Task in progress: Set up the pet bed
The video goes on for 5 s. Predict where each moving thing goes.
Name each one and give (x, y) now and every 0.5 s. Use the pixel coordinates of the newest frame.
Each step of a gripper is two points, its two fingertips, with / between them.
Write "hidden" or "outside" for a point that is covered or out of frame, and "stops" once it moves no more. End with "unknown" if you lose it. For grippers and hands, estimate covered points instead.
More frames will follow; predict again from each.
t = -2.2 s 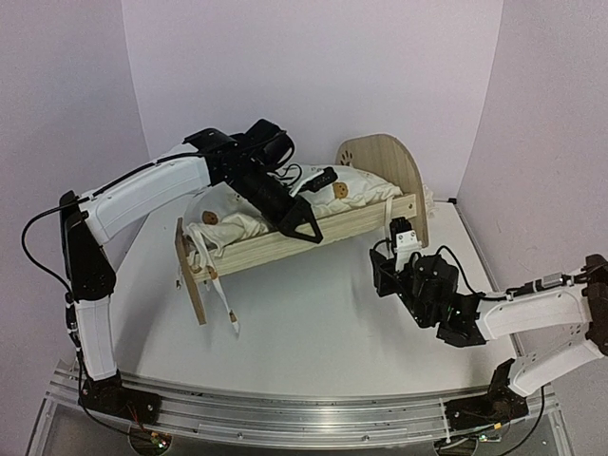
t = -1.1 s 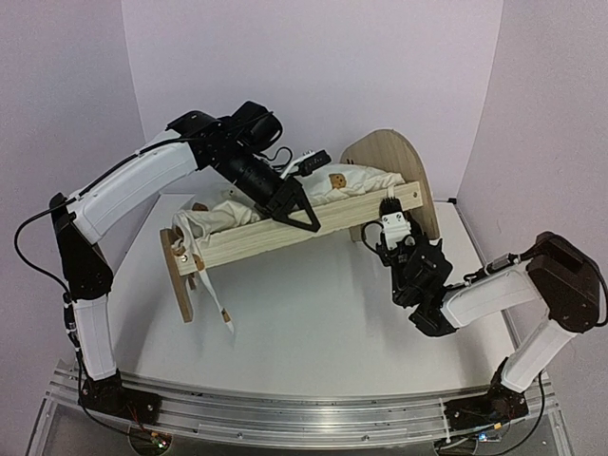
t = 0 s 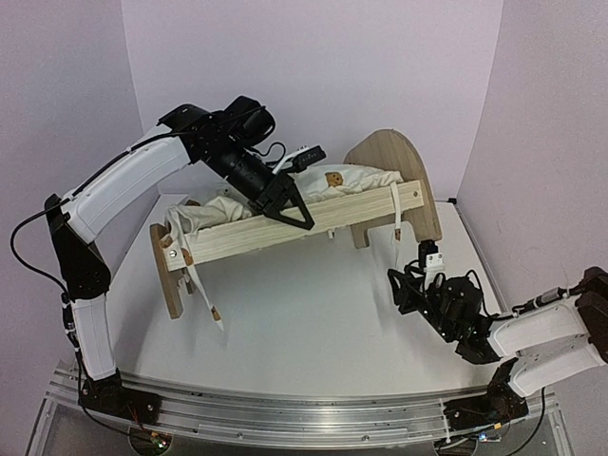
wooden pet bed frame: (303, 221) (302, 221) (303, 217) (305, 210) (306, 206) (304, 210) (300, 223) stops
bear-print cushion with ties: (284, 201) (284, 201) (284, 197) (283, 190) (283, 185) (282, 189) (280, 202) (278, 198) (278, 198) (279, 196) (280, 193)
robot's left gripper: (311, 224)/(312, 224) (309, 224)/(311, 224) (309, 216)/(311, 216) (316, 201)/(318, 200) (320, 193)/(322, 192) (318, 199)/(320, 198) (307, 225)/(308, 225) (306, 215)/(308, 215) (312, 210)/(314, 209) (315, 207)/(317, 206) (318, 203)/(320, 201)
robot's right gripper: (390, 270)/(406, 266) (402, 261)/(418, 262) (388, 242)/(402, 245) (382, 215)/(393, 221) (383, 201)/(386, 203) (387, 224)/(387, 225) (392, 244)/(399, 249) (376, 230)/(390, 234) (373, 226)/(386, 227) (369, 243)/(383, 241) (370, 226)/(383, 226)

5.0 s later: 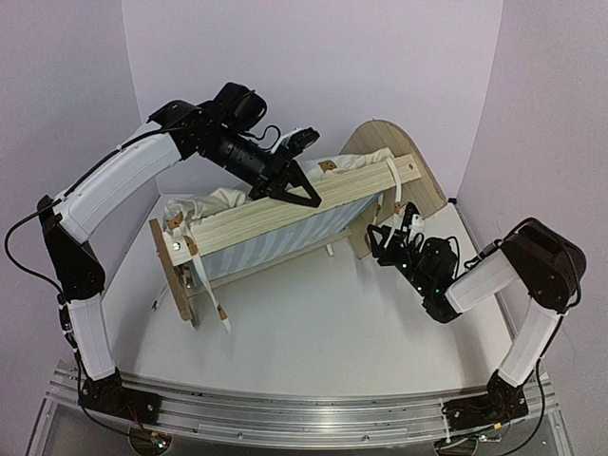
wooden pet bed frame: (302, 219) (302, 218) (303, 218) (302, 220) (299, 226) (299, 231) (303, 237) (306, 243) stops
bear-print cushion with ties: (280, 193) (279, 191) (280, 191) (281, 194) (282, 203) (287, 209) (292, 215) (295, 223) stops
robot's left gripper: (318, 203)/(320, 201) (318, 200)/(320, 198) (318, 197)/(320, 196) (320, 200)/(322, 198) (310, 223)/(311, 223) (303, 251)/(304, 253) (301, 277)/(301, 280) (303, 284)/(303, 292) (308, 266)/(304, 288) (348, 345)/(350, 365) (374, 338)/(381, 351)
robot's right gripper: (370, 226)/(383, 226) (370, 217)/(380, 220) (375, 217)/(376, 218) (382, 239)/(382, 239) (398, 265)/(398, 265) (405, 305)/(405, 305) (395, 328)/(395, 328) (389, 334)/(389, 334) (387, 335)/(387, 335) (385, 328)/(385, 328) (381, 325)/(382, 325)

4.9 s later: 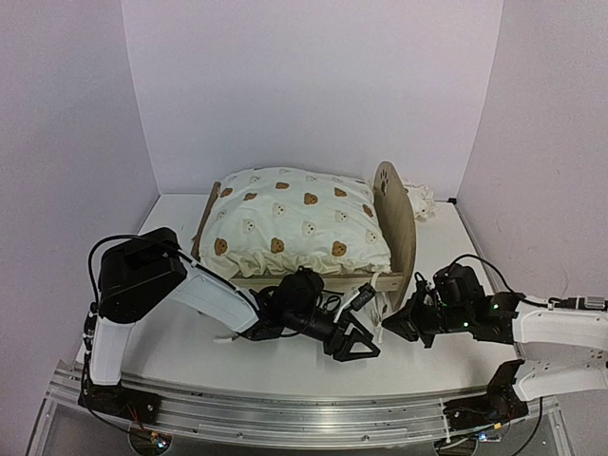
robot's left gripper: (371, 339)/(378, 353) (378, 343)/(378, 343) (370, 347)/(370, 347) (358, 330)/(358, 331) (357, 329)/(358, 329) (356, 329)/(356, 329) (352, 333)/(352, 333) (352, 332)/(352, 332) (352, 332)/(352, 332) (352, 332)/(352, 332) (345, 322)/(349, 338)
robot's right gripper: (383, 324)/(383, 324) (380, 327)/(381, 328) (392, 334)/(402, 338) (376, 331)/(390, 329) (377, 323)/(378, 323) (383, 325)/(383, 325) (386, 338)/(395, 338) (382, 345)/(398, 341) (386, 345)/(386, 345) (392, 328)/(392, 328) (387, 314)/(388, 314)

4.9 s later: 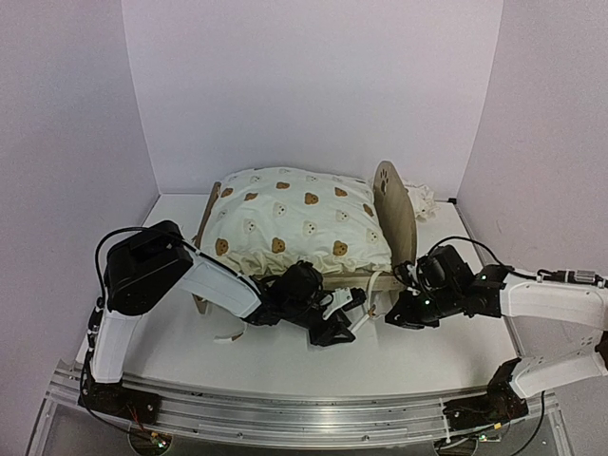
robot's left gripper: (349, 325)/(353, 339) (362, 291)/(373, 299) (367, 290)/(376, 293) (370, 293)/(370, 293) (369, 300)/(369, 300) (350, 312)/(359, 326) (333, 291)/(335, 297) (348, 288)/(349, 290) (353, 288)/(358, 294) (355, 284)/(355, 284) (360, 284)/(360, 284)
robot's right gripper: (388, 319)/(388, 319) (388, 306)/(389, 306) (389, 296)/(389, 296) (386, 289)/(387, 289) (367, 287)/(367, 287) (362, 291)/(362, 291) (362, 290)/(362, 290) (365, 291)/(365, 291) (364, 288)/(365, 289) (361, 283)/(362, 283) (356, 281)/(356, 281)

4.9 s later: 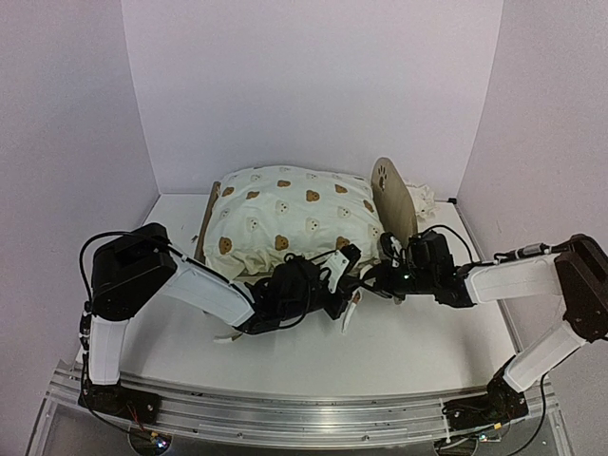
robot's left gripper: (360, 284)/(360, 284) (364, 278)/(364, 278) (350, 277)/(357, 290) (325, 280)/(329, 295) (331, 251)/(333, 269) (337, 262)/(335, 280) (337, 265)/(337, 281) (342, 266)/(342, 267) (351, 267)/(351, 267) (350, 266)/(350, 267) (339, 273)/(340, 290)
robot's right gripper: (356, 281)/(356, 281) (347, 276)/(347, 277) (344, 280)/(345, 280) (343, 277)/(343, 277) (343, 277)/(343, 277) (344, 275)/(344, 275) (345, 271)/(345, 272) (347, 264)/(348, 264) (346, 254)/(346, 254) stops

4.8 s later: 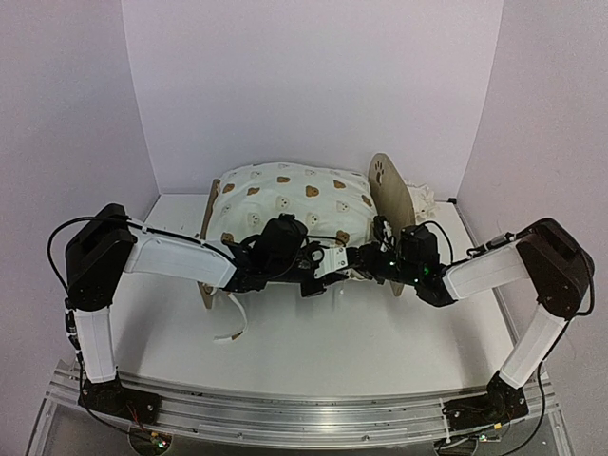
robot's left gripper: (345, 269)/(346, 278) (332, 261)/(333, 285) (324, 242)/(325, 254) (338, 248)/(337, 260) (344, 253)/(343, 263) (347, 256)/(347, 263) (353, 264)/(353, 270) (349, 264)/(350, 275) (352, 267)/(354, 274) (354, 267)/(356, 276) (357, 267)/(357, 267)
robot's right gripper: (342, 255)/(343, 256) (342, 255)/(343, 256) (342, 256)/(342, 256) (341, 257)/(341, 257) (341, 254)/(341, 254) (343, 255)/(343, 255) (351, 263)/(352, 263) (353, 262)/(353, 262) (354, 262)/(354, 262) stops

